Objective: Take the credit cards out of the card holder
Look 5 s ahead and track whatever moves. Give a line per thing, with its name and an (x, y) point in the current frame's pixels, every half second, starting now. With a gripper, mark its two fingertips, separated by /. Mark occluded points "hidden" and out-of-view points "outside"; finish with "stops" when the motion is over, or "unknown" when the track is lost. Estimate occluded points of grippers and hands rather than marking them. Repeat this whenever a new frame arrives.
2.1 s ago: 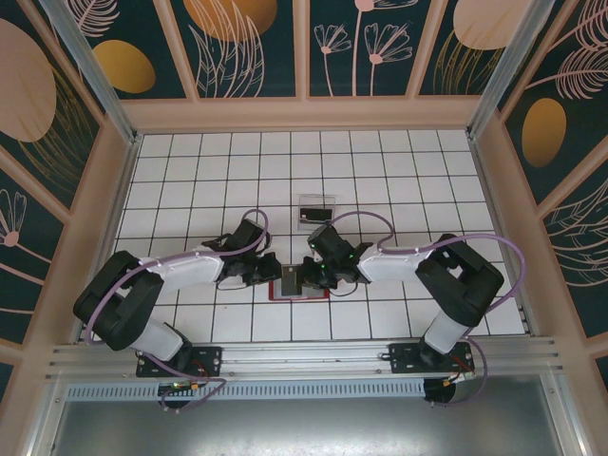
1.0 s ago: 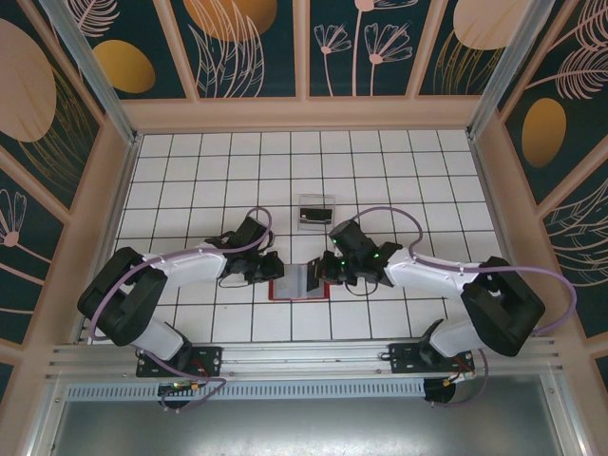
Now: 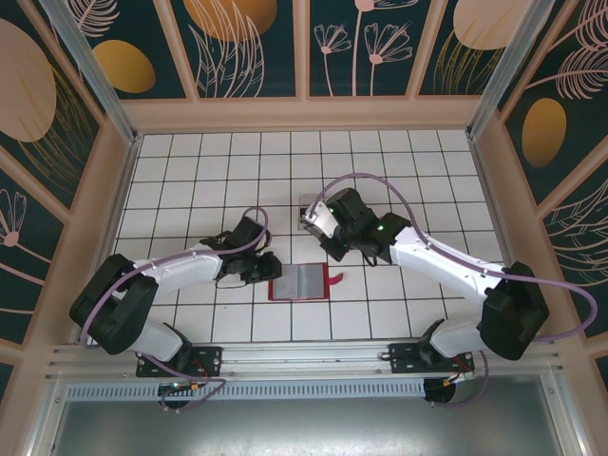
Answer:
black credit card: (314, 230) (317, 219) (318, 212) (316, 211) (315, 210) (315, 211) (316, 214) (315, 215) (315, 215) hidden (315, 215)
robot's left gripper: (274, 274)/(279, 273) (273, 273)/(278, 272) (272, 272)/(278, 271) (271, 272)/(276, 270) (269, 273)/(275, 271) (269, 273)/(274, 271) (268, 272)/(273, 271) (268, 272)/(273, 271) (266, 271)/(271, 270) (263, 262)/(268, 260) (253, 253)/(258, 251)
robot's right gripper: (325, 236)/(325, 236) (327, 214)/(327, 214) (324, 206)/(324, 205) (319, 210)/(319, 210) (318, 208)/(318, 208) (318, 207)/(318, 207) (322, 211)/(322, 211) (322, 211)/(322, 207) (317, 201)/(319, 196) (305, 232)/(310, 228) (299, 255)/(303, 255)

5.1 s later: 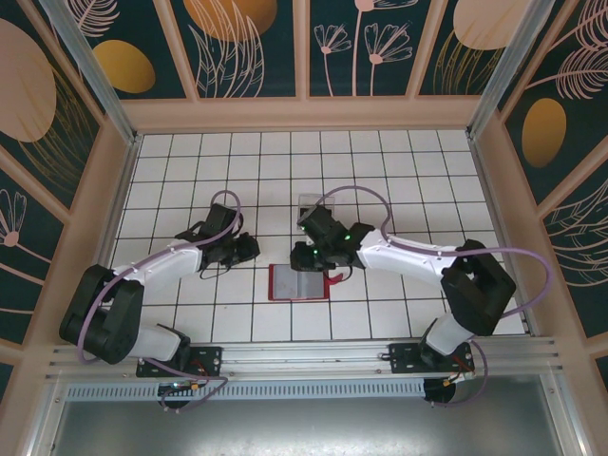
robot's left gripper: (251, 252)/(256, 250) (243, 252)/(249, 251) (242, 252)/(247, 250) (242, 252)/(248, 251) (244, 252)/(249, 251) (245, 251)/(251, 249) (252, 252)/(258, 250) (275, 271)/(278, 271) (279, 280)/(281, 280) stops
robot's right gripper: (295, 263)/(300, 263) (275, 280)/(283, 280) (272, 283)/(279, 283) (279, 284)/(289, 284) (290, 284)/(305, 282) (301, 283)/(320, 279) (319, 279)/(337, 276) (301, 274)/(316, 275) (290, 273)/(301, 276) stops

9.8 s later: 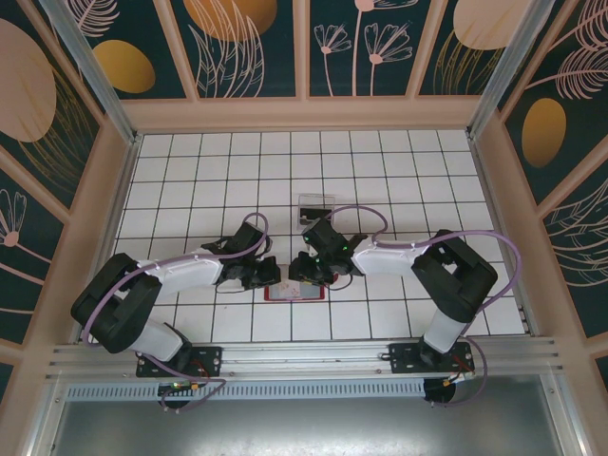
white floral credit card: (290, 282) (292, 282) (292, 282) (292, 282) (292, 282) (292, 282) (297, 274) (303, 264) (309, 255) (314, 236) (316, 213)
robot's right gripper: (292, 277)/(301, 279) (295, 277)/(302, 279) (296, 277)/(303, 278) (297, 279)/(304, 281) (298, 279)/(304, 281) (298, 281)/(300, 281) (302, 280)/(303, 280) (309, 275)/(309, 275) (315, 259)/(315, 259) (327, 245)/(327, 245) (332, 215)/(332, 215)

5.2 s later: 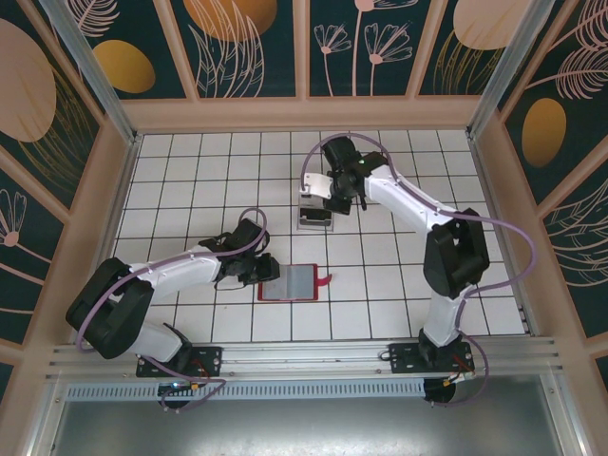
robot's left gripper: (270, 275)/(277, 274) (269, 274)/(275, 273) (267, 274)/(274, 272) (265, 275)/(272, 273) (265, 274)/(272, 273) (265, 272)/(271, 271) (261, 264)/(268, 263) (245, 252)/(251, 250) (230, 251)/(237, 247) stops
robot's right gripper: (329, 202)/(329, 201) (320, 194)/(320, 194) (321, 205)/(321, 205) (320, 205)/(320, 196) (322, 192)/(323, 181) (316, 205)/(320, 196) (313, 234)/(318, 233) (285, 271)/(291, 271) (262, 280)/(269, 280) (261, 284)/(269, 283) (265, 286)/(275, 286)

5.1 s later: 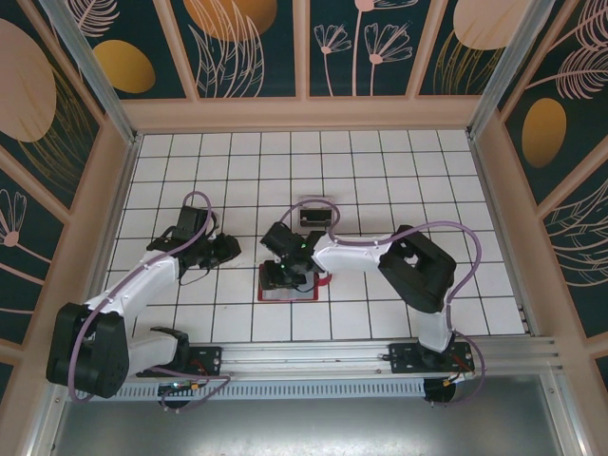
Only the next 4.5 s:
robot's left gripper: (230, 253)/(237, 250) (232, 254)/(239, 251) (234, 255)/(241, 251) (235, 257)/(243, 253) (256, 269)/(264, 267) (276, 274)/(279, 273) (279, 279)/(281, 278) stops
robot's right gripper: (267, 286)/(277, 286) (282, 287)/(296, 286) (290, 285)/(307, 283) (301, 283)/(320, 281) (316, 276)/(334, 275) (295, 273)/(303, 275) (291, 278)/(295, 279) (289, 280)/(296, 282) (291, 280)/(299, 281) (295, 279)/(302, 280)

